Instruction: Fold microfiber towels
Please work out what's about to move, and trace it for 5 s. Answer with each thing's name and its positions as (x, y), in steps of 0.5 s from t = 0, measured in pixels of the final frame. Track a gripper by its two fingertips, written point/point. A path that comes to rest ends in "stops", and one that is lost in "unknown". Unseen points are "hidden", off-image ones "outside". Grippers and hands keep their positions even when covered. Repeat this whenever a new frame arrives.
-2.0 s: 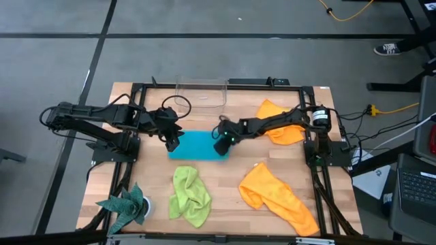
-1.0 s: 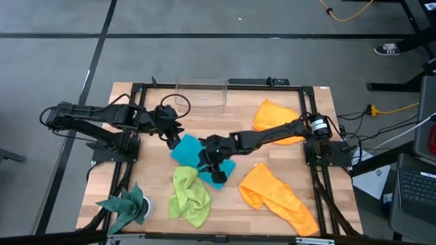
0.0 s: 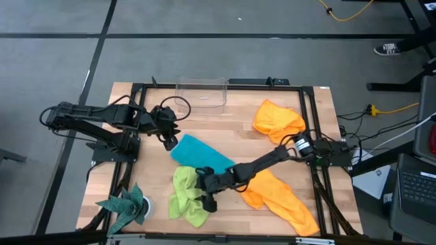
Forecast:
green microfiber towel: (189, 196) (202, 183) (225, 153) (252, 122) (254, 133) (255, 133) (258, 131) (262, 129) (262, 129) (263, 128) (263, 125)
long orange towel: (277, 199) (277, 199) (277, 199) (277, 199) (277, 199) (277, 199) (277, 199) (277, 199) (277, 199) (277, 194) (278, 172)
robot's left gripper: (178, 127)/(180, 131) (178, 127)/(180, 131) (178, 127)/(180, 131) (178, 127)/(181, 131) (178, 129)/(181, 133) (179, 134)/(182, 138) (182, 140)/(184, 144) (181, 146)/(183, 151) (180, 152)/(181, 157) stops
robot's right gripper: (196, 201)/(196, 189) (199, 201)/(199, 200) (231, 140)/(231, 140) (265, 110)/(268, 108) (263, 107)/(274, 100) (241, 139)/(250, 135) (264, 128)/(274, 126) (264, 115)/(274, 112) (257, 156)/(266, 153) (267, 201)/(276, 196) (263, 193)/(272, 189)

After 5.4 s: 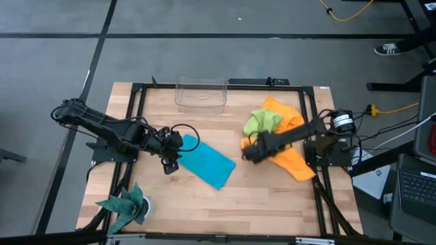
blue microfiber towel: (203, 161) (203, 161) (203, 161) (203, 161) (203, 161) (203, 161) (203, 161) (203, 161) (204, 159) (204, 163) (228, 181)
green microfiber towel: (262, 123) (261, 116) (260, 109) (260, 101) stops
long orange towel: (279, 154) (275, 146) (272, 139) (268, 131) stops
robot's left gripper: (181, 152)/(182, 157) (182, 150)/(183, 155) (194, 161)/(194, 166) (212, 186)/(213, 191) (221, 191)/(223, 195) (221, 186)/(224, 194) (220, 183)/(224, 191) (218, 181)/(221, 188) (218, 183)/(219, 185) (220, 188)/(220, 188) (234, 198)/(234, 198)
robot's right gripper: (267, 151)/(276, 147) (260, 121)/(269, 118) (245, 126)/(251, 119) (246, 164)/(244, 153) (244, 173)/(239, 164) (237, 172)/(232, 164) (236, 173)/(230, 165) (238, 171)/(233, 163) (234, 168)/(233, 166) (234, 167)/(234, 167) (248, 174)/(248, 174)

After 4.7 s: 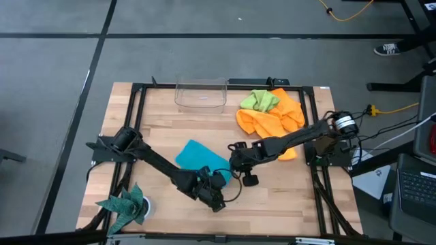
blue microfiber towel: (204, 165) (244, 192) (233, 185) (228, 183) (229, 184) (230, 186) stops
robot's left gripper: (221, 189)/(221, 189) (243, 205)/(243, 205) (227, 189)/(227, 189) (217, 185)/(217, 185) (229, 194)/(229, 194) (236, 200)/(236, 201) (241, 200)/(244, 207) (232, 198)/(235, 205) (219, 186)/(221, 194) (213, 184)/(215, 191) (213, 183)/(216, 190)
robot's right gripper: (236, 169)/(236, 168) (256, 177)/(256, 177) (231, 163)/(231, 163) (221, 160)/(221, 160) (237, 169)/(237, 169) (243, 175)/(242, 174) (249, 176)/(248, 172) (262, 171)/(261, 165) (260, 174)/(261, 170) (249, 176)/(252, 173) (247, 179)/(250, 177)

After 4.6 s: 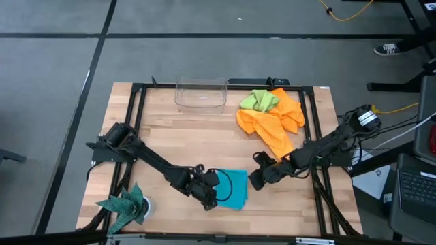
robot's left gripper: (213, 184)/(216, 191) (213, 183)/(216, 190) (214, 183)/(216, 190) (213, 183)/(216, 190) (213, 185)/(215, 191) (213, 185)/(215, 191) (212, 179)/(215, 186) (218, 185)/(220, 192) (226, 198)/(226, 206) (223, 194)/(222, 206) (221, 197)/(218, 209)
robot's right gripper: (248, 177)/(251, 175) (247, 179)/(250, 177) (244, 180)/(247, 177) (244, 180)/(244, 179) (244, 171)/(245, 171) (245, 174)/(247, 172) (244, 174)/(246, 170) (245, 180)/(246, 175) (247, 198)/(246, 192) (245, 203)/(242, 189) (246, 205)/(243, 191)

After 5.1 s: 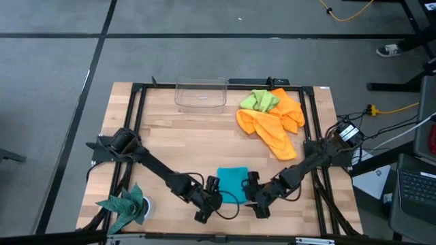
blue microfiber towel: (232, 185) (232, 185) (232, 185) (232, 186) (234, 200) (233, 211) (233, 206) (232, 204) (232, 207) (232, 210) (229, 211)
robot's left gripper: (221, 197)/(217, 209) (222, 193)/(219, 205) (221, 193)/(219, 204) (220, 196)/(219, 199) (220, 212)/(220, 212) (218, 221)/(218, 221) (221, 212)/(221, 212) stops
robot's right gripper: (245, 205)/(242, 191) (247, 203)/(244, 189) (247, 202)/(245, 189) (245, 197)/(245, 191) (247, 212)/(247, 211) (247, 220)/(247, 220) (245, 213)/(245, 212) (244, 214)/(245, 211) (244, 216)/(246, 211) (244, 215)/(246, 210) (241, 211)/(243, 206)

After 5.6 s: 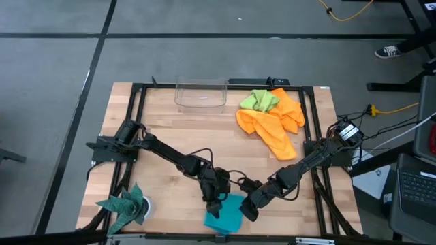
blue microfiber towel: (225, 212) (224, 212) (224, 212) (224, 212) (224, 212) (224, 212) (224, 212) (225, 212) (226, 212) (229, 209) (234, 202)
robot's left gripper: (217, 213)/(218, 218) (212, 204)/(215, 206) (197, 193)/(196, 199) (205, 175)/(206, 184) (206, 183)/(208, 193) (213, 195)/(217, 204) (211, 194)/(215, 201) (214, 194)/(218, 201) (219, 194)/(222, 201) (223, 188)/(224, 190) (227, 185)/(227, 185)
robot's right gripper: (240, 209)/(242, 204) (243, 197)/(246, 192) (251, 187)/(253, 182) (250, 188)/(252, 182) (243, 192)/(248, 185) (240, 202)/(246, 195) (238, 198)/(244, 191) (234, 204)/(240, 197) (235, 205)/(240, 198) (238, 202)/(239, 202) (245, 192)/(245, 192)

